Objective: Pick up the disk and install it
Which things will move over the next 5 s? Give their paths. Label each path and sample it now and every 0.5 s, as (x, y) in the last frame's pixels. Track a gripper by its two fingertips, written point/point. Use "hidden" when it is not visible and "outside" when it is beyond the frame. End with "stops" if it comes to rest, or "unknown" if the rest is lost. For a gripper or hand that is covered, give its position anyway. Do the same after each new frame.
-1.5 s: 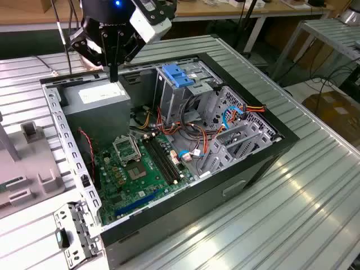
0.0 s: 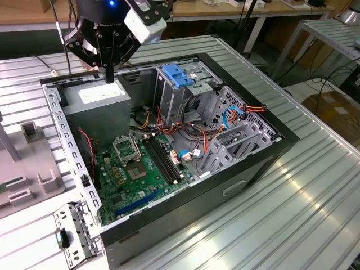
gripper: (110, 81)/(110, 81) (109, 81)/(109, 81) (108, 82)/(108, 82) (107, 82)/(107, 82) (106, 82)/(106, 82) (106, 82)/(105, 82) (105, 82)/(105, 82) (104, 82)/(104, 82) (101, 83)/(100, 83) (99, 84)/(98, 84) (97, 84)/(97, 84)

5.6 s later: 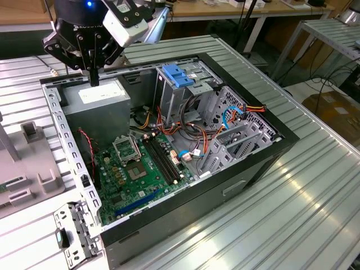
gripper: (95, 84)/(95, 84) (94, 85)/(93, 85) (90, 85)/(90, 86) (88, 86)/(88, 86) (85, 87)/(85, 87) (84, 87)/(83, 87) (82, 87)/(82, 87) (79, 88)/(79, 88) (76, 88)/(76, 89) (70, 90)/(70, 90) (65, 91)/(65, 91)

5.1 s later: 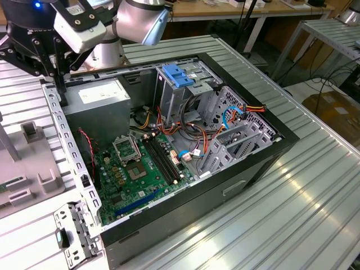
gripper: (64, 91)/(63, 91) (60, 92)/(59, 92) (57, 93)/(56, 93) (54, 93)/(54, 93) (52, 94)/(51, 94) (50, 94)/(49, 94) (46, 95)/(46, 95) (43, 96)/(43, 96) (39, 97)/(38, 97) (34, 98)/(33, 98) (28, 99)/(27, 99)

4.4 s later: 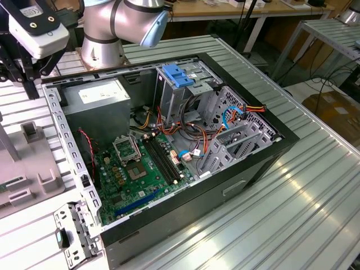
gripper: (35, 97)/(35, 97) (29, 99)/(29, 99) (24, 100)/(23, 100) (17, 101)/(17, 102) (12, 103)/(11, 103) (7, 104)/(7, 104) (4, 105)/(3, 105) (1, 106)/(0, 106) outside outside outside

